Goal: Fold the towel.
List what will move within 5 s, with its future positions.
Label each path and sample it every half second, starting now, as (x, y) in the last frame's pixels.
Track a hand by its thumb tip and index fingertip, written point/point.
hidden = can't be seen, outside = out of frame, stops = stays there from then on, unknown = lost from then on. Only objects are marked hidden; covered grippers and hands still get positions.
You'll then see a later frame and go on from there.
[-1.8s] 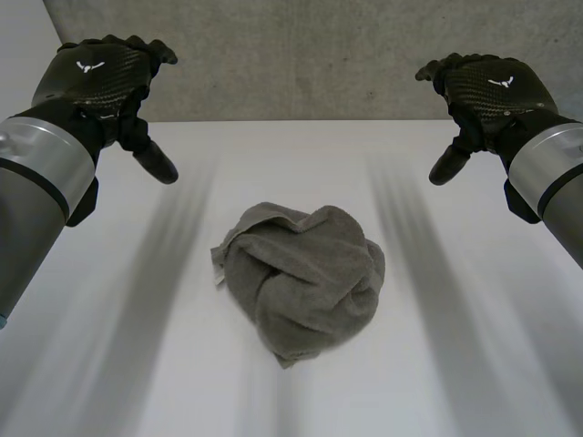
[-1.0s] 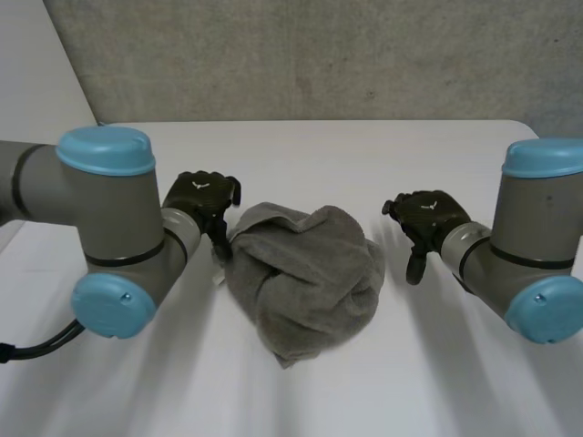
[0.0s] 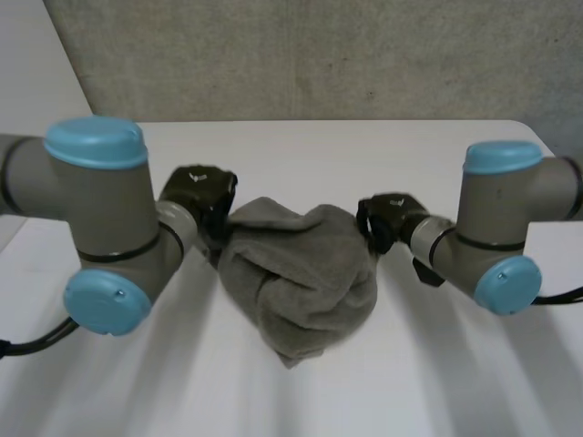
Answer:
grey towel: (296, 271) (313, 231) (313, 222) (302, 235) (319, 242) (329, 237) (332, 245) (306, 135) (296, 134) (302, 198) (303, 209)
left hand: (216, 248)/(225, 224) (175, 174)/(189, 150) (168, 197)/(183, 172) (184, 283)/(198, 258) (172, 268)/(180, 248) (155, 244)/(164, 222) (145, 237)/(154, 214) outside (146, 229)/(155, 199) (134, 236)/(143, 208) (124, 243)/(134, 216)
right hand: (375, 251)/(363, 235) (446, 146)/(427, 120) (459, 170)/(440, 145) (435, 281)/(418, 263) (417, 244)/(391, 197) (406, 198)/(386, 165) (436, 212)/(413, 193) (472, 127)/(453, 108) (453, 156)/(436, 134) (437, 250)/(417, 226) (448, 265)/(430, 243)

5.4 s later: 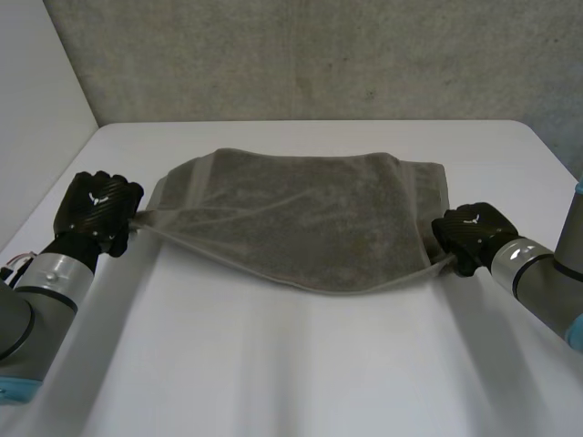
grey towel: (303, 216) (306, 217) (314, 226) (326, 246) (331, 238) (330, 238) (329, 237) (327, 239) (310, 244) (297, 245) (297, 245)
left hand: (123, 246)/(133, 218) (118, 251)/(128, 223) (101, 258)/(111, 236) (115, 249)/(127, 229) (160, 221)/(174, 191) (179, 223)/(198, 157) (161, 245)/(179, 163) (159, 249)/(176, 161) (155, 243)/(171, 153) (189, 237)/(210, 147) (260, 239)/(285, 155)
right hand: (458, 267)/(444, 248) (481, 258)/(464, 238) (545, 234)/(522, 212) (535, 231)/(512, 210) (497, 200)/(480, 176) (485, 221)/(457, 178) (499, 256)/(468, 215) (457, 232)/(434, 200) (321, 224)/(289, 183) (306, 277)/(269, 223) (402, 289)/(366, 224)

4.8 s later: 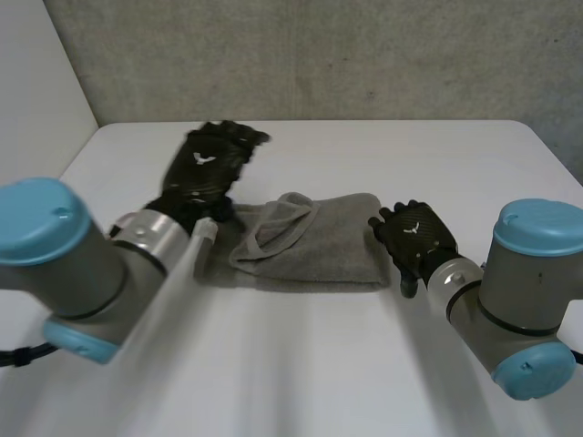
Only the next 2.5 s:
grey towel: (297, 245) (297, 245) (294, 245) (296, 250) (294, 256) (291, 262)
left hand: (242, 229)/(269, 138) (286, 255)/(310, 180) (216, 250)/(224, 182) (207, 282)/(218, 210) (217, 255)/(225, 177) (227, 228)/(233, 144)
right hand: (408, 294)/(371, 222) (392, 281)/(359, 228) (376, 292)/(346, 249) (391, 290)/(366, 254) (371, 274)/(342, 217) (351, 259)/(317, 180)

